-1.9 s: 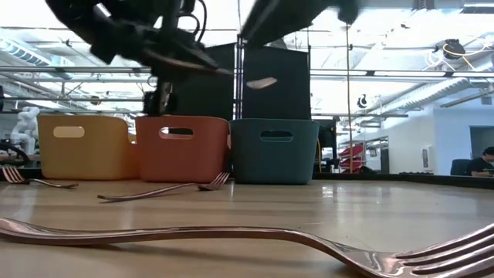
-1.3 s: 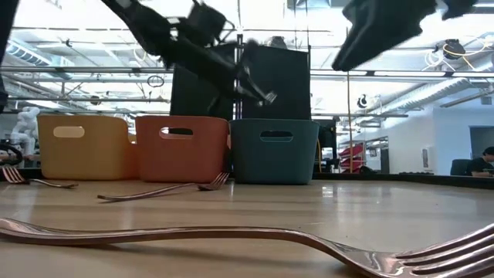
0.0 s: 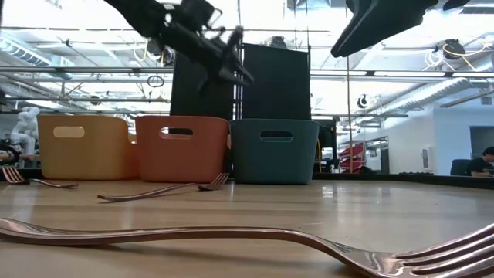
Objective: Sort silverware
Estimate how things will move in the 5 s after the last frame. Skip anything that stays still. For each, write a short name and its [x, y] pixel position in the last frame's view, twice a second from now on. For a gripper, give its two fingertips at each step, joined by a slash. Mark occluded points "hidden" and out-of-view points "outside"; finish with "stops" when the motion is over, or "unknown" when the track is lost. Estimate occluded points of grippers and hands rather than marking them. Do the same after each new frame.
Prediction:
copper fork: [255, 244] [255, 244] [255, 244] [255, 244] [255, 244] [263, 242] [267, 181] [261, 92] [258, 93] [251, 100] hidden
robot's left gripper: [249, 84]/[253, 79] [183, 48]/[184, 38] outside [272, 81]/[258, 55] [239, 211]/[223, 215] [223, 266]/outside [220, 244]/[219, 244] [249, 72]/[249, 72] [265, 84]/[265, 84] [252, 102]/[252, 102] [246, 105]/[253, 100]
robot's right gripper: [340, 54]/[334, 54] [341, 45]/[334, 48] [382, 25]/[365, 32] [382, 8]/[364, 18] [382, 24]/[364, 32] [381, 29]/[363, 35] [381, 29]/[363, 35] [393, 42]/[374, 47] stops

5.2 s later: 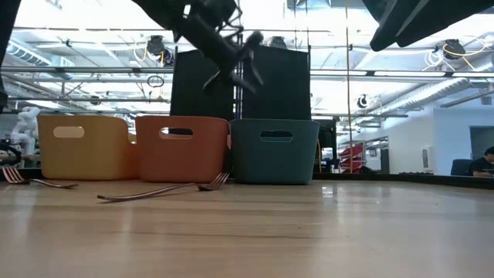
copper fork: [39, 180] [39, 180] [39, 180] [39, 180] [39, 180] [37, 180] [35, 180] [39, 173] [136, 90] [208, 73] [241, 93]
robot's left gripper: [255, 90]/[261, 84] [256, 41]/[261, 29] [60, 106]/[47, 105] [17, 161]/outside [43, 170]/[26, 174] [38, 178]/[22, 181] [29, 186]/[19, 188] [44, 178]/[44, 178] [119, 106]/[119, 106] [210, 75]/[210, 75] [248, 95]/[248, 95]
robot's right gripper: [395, 44]/[375, 47] [394, 42]/[374, 46] [387, 28]/[367, 33] [385, 23]/[365, 29] [385, 23]/[365, 29] [386, 23]/[366, 29] [408, 16]/[383, 25] [408, 16]/[382, 25] [403, 18]/[378, 26] [371, 30]/[355, 34] [374, 41]/[361, 48]

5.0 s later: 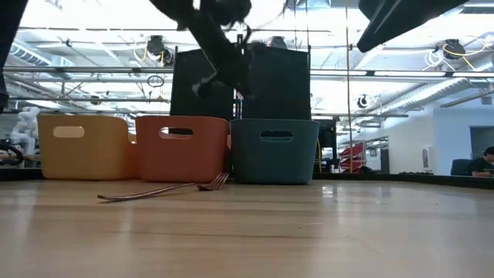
copper fork: [241, 93] [253, 115] hidden hidden hidden hidden hidden hidden hidden hidden hidden
robot's left gripper: [248, 95]/[248, 95] [259, 117]/[258, 119] [262, 117]/[257, 120] [263, 54]/[261, 59] [203, 23]/[201, 18] [69, 74]/[64, 68] outside outside outside outside outside
robot's right gripper: [374, 41]/[361, 48] [380, 62]/[371, 67] [381, 66]/[371, 70] [382, 67]/[372, 71] [371, 54]/[359, 57] [355, 16]/[341, 22] [361, 13]/[346, 20] [362, 14]/[346, 20] [361, 11]/[345, 17] stops

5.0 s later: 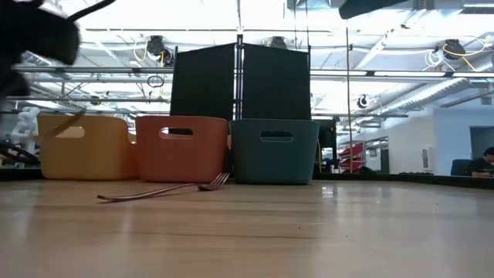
copper fork: [37, 133] [211, 62] [241, 76] [259, 84] hidden hidden hidden hidden hidden hidden hidden
copper fork: [164, 189] [164, 189] [164, 189] [164, 189] [164, 189] [164, 189] [164, 189] [164, 189] [164, 189] [164, 189] [176, 168]
robot's left gripper: outside [220, 57]/[221, 56] [246, 79]/[246, 78] [274, 98]/[274, 98] [266, 111]/[269, 108] [264, 93]/[268, 87] [259, 61]/[262, 55] [216, 93]/[218, 89] [189, 150]/[195, 147] [200, 159]/[208, 158] [184, 184]/[192, 184]
robot's right gripper: [359, 9]/[343, 14] [360, 52]/[345, 52] [317, 34]/[319, 31] [320, 60]/[326, 57] [320, 82]/[325, 79] [321, 86]/[325, 82] [321, 88]/[325, 85] [322, 93]/[325, 91] [324, 80]/[325, 79] stops

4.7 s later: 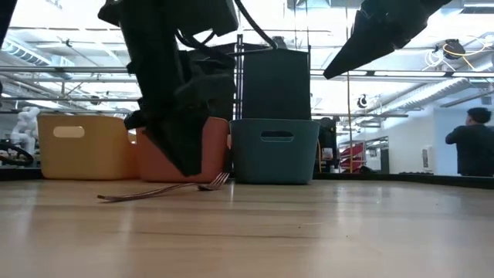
copper fork: [164, 189] [183, 154] [201, 119] [220, 83] [251, 83] [255, 100] [253, 113] hidden hidden hidden hidden
robot's left gripper: [191, 175]/[198, 175] [180, 198]/[188, 200] [190, 191]/[191, 192] [232, 89]/[233, 88] [268, 78]/[268, 77] [253, 109]/[253, 109] [255, 116]/[257, 113] [259, 82]/[261, 80] [241, 0]/outside [175, 1]/outside [147, 38]/[146, 34]
robot's right gripper: [325, 77]/[326, 76] [325, 77]/[326, 76] [325, 76]/[326, 76] [325, 76]/[325, 75] [310, 54]/[314, 51] [290, 76]/[294, 74] [284, 76]/[289, 74] [284, 69]/[288, 68] outside outside [354, 19]/[354, 19]

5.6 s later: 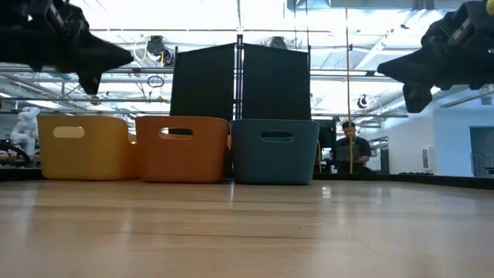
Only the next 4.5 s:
robot's left gripper: [132, 57]/[131, 54] [127, 64]/[125, 60] [130, 78]/[128, 75] stops
robot's right gripper: [378, 67]/[378, 67] [382, 84]/[382, 84] [391, 96]/[391, 96] [392, 96]/[392, 96] [392, 96]/[392, 96] [392, 96]/[392, 96] [393, 108]/[393, 108] stops

